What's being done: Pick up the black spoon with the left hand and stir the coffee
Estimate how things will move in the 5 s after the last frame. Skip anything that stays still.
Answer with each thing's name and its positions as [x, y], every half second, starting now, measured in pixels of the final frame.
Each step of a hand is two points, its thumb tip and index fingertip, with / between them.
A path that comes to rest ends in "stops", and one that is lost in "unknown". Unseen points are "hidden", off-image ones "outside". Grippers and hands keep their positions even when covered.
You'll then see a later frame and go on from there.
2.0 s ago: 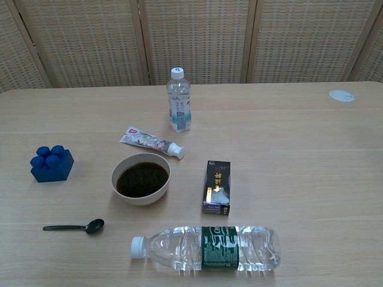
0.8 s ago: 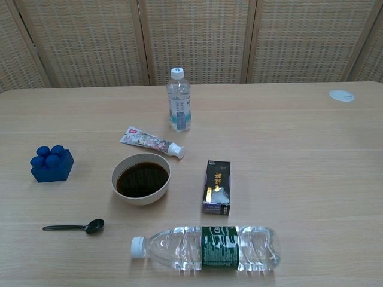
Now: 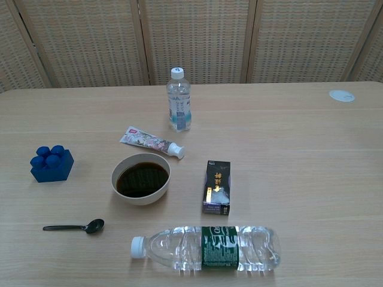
black plastic spoon: [75, 227] [75, 227] [75, 227] [75, 227] [75, 227] [75, 227] [75, 227] [72, 230] [51, 234] [46, 199] [51, 152]
left robot hand: outside [14, 204]/[34, 185] [35, 215]/[50, 202] [50, 225]/[60, 215] [48, 232]/[59, 221] [53, 233]/[62, 224] [54, 233]/[60, 225] [52, 234]/[54, 229] [34, 234]/[36, 230] [28, 195]/[28, 191] [35, 143]/[33, 140]

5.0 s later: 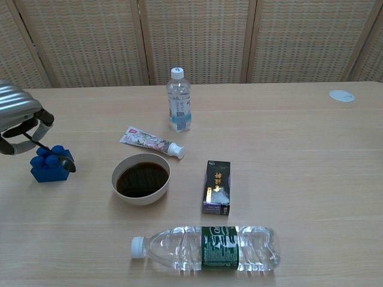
black plastic spoon: [51, 152] [100, 139] [135, 155] [147, 174] [148, 167] [139, 170] [146, 171] [146, 167] [139, 168] [149, 167] [140, 170]
left robot hand: [35, 143]/[33, 140] [87, 121]/[85, 118] [130, 142]/[129, 138] [144, 161]/[144, 157] [147, 155]/[147, 151] [136, 159]/[136, 154] [143, 160]/[143, 155] [142, 155]/[142, 151] [134, 157]/[134, 152] [146, 156]/[146, 151] [135, 159]/[135, 155]

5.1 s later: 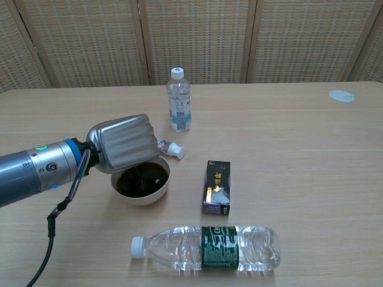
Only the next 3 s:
black plastic spoon: [137, 170] [147, 172] [142, 168] [137, 167] [143, 162] [146, 157] [140, 160]
left robot hand: [132, 160]/[132, 155] [144, 161]/[144, 157] [138, 158]/[138, 153] [132, 157]/[132, 152] [127, 156]/[138, 149] [110, 153]/[138, 140] [95, 150]/[128, 130]

